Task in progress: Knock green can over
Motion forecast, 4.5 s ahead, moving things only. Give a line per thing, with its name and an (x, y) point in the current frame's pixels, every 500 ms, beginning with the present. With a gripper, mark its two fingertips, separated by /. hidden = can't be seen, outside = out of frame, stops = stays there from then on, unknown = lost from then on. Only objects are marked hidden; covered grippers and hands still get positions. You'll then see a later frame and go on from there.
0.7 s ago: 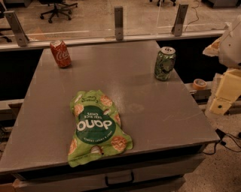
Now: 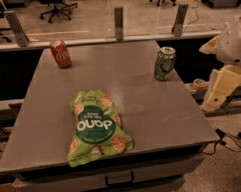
green can: (165, 64) (165, 64) (165, 64) (160, 65) (147, 68) (133, 71) (127, 70) (124, 67) (122, 63) (123, 66)
robot gripper: (200, 49)/(205, 108) (193, 49)/(195, 99) (185, 49)/(185, 89) (174, 49)/(174, 82) (156, 49)/(161, 82) (138, 49)/(149, 82) (137, 44)/(147, 78) (145, 38)/(151, 72) (152, 32)/(156, 66) (174, 8)/(171, 47)

